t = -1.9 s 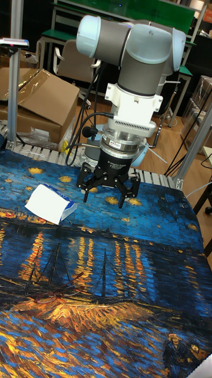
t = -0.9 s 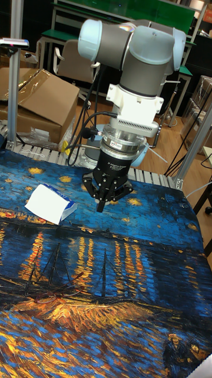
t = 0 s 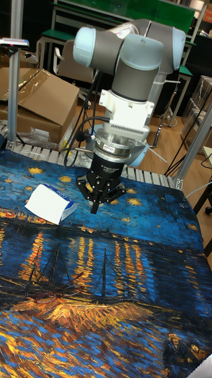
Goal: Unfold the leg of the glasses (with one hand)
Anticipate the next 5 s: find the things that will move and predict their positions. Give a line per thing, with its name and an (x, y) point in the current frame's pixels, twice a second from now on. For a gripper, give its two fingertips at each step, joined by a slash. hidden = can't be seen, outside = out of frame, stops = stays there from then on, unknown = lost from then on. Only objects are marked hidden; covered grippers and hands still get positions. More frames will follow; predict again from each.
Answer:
black two-finger gripper: (92, 213)/(95, 213) (93, 214)/(96, 214) (94, 214)/(96, 215) (93, 214)/(96, 215) (93, 215)/(95, 215) (93, 215)/(96, 216) (92, 216)/(94, 217) (87, 222)/(89, 223) (80, 236)/(82, 237) (76, 254)/(79, 254) (75, 267)/(77, 267)

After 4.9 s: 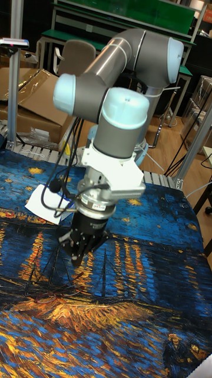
black two-finger gripper: (75, 266)/(78, 266) (74, 271)/(77, 270) (74, 276)/(76, 275) (73, 276)/(79, 274) (72, 276)/(82, 273) (72, 280)/(81, 275) (71, 283)/(80, 276) (69, 284)/(76, 276) (67, 285)/(72, 276) (66, 286)/(69, 275) (66, 286)/(69, 275)

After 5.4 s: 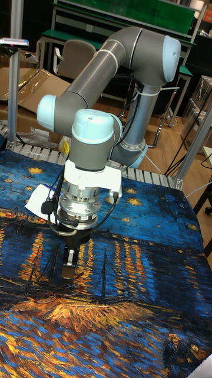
red-framed glasses: (60, 291) (60, 291) (60, 291) (60, 291) (60, 291) (60, 291) (60, 292) (57, 292) (53, 292) (50, 289) (46, 281)
black two-finger gripper: (67, 285)/(69, 275) (65, 286)/(68, 276) (63, 288)/(66, 277) (62, 289)/(64, 279) (63, 292)/(65, 284) (64, 294)/(65, 289) (65, 297)/(66, 294) (61, 293)/(62, 290) (57, 289)/(58, 287) (54, 284)/(56, 282) (52, 274)/(54, 273)

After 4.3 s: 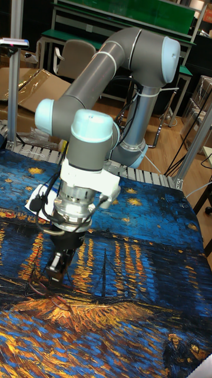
red-framed glasses: (52, 292) (47, 284) (43, 276) (41, 268) (45, 262) (54, 269) (63, 279) (73, 289) (72, 294) (71, 298) (67, 298)
black two-finger gripper: (55, 287)/(57, 285) (53, 278)/(55, 276) (51, 269)/(53, 267) (50, 260)/(52, 259) (55, 256)/(57, 255) (63, 261)/(66, 260) (72, 268)/(75, 267) (80, 275)/(84, 274) (79, 279)/(83, 279) (77, 282)/(80, 281) (72, 281)/(75, 280)

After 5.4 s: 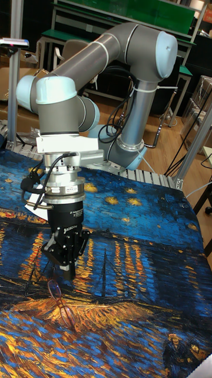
red-framed glasses: (64, 299) (61, 299) (58, 298) (56, 298) stops
black two-finger gripper: (68, 280)/(71, 279) (63, 279)/(67, 278) (59, 279)/(62, 278) (54, 278)/(57, 277) (47, 276)/(51, 275) (41, 274)/(44, 273) (41, 280)/(44, 279) (48, 289)/(51, 288) (62, 297)/(65, 296) (73, 303)/(76, 302) (76, 302)/(79, 301)

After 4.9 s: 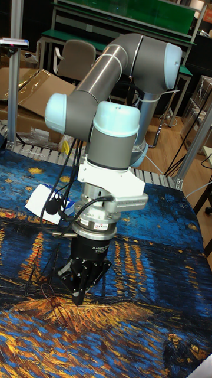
black two-finger gripper: (77, 305)/(79, 304) (72, 293)/(75, 293) (68, 282)/(71, 282) (64, 271)/(67, 271) (64, 276)/(67, 276) (64, 282)/(67, 281) (64, 287)/(67, 286) (60, 296)/(67, 292) (57, 304)/(67, 297) (55, 303)/(65, 294) (53, 300)/(62, 290)

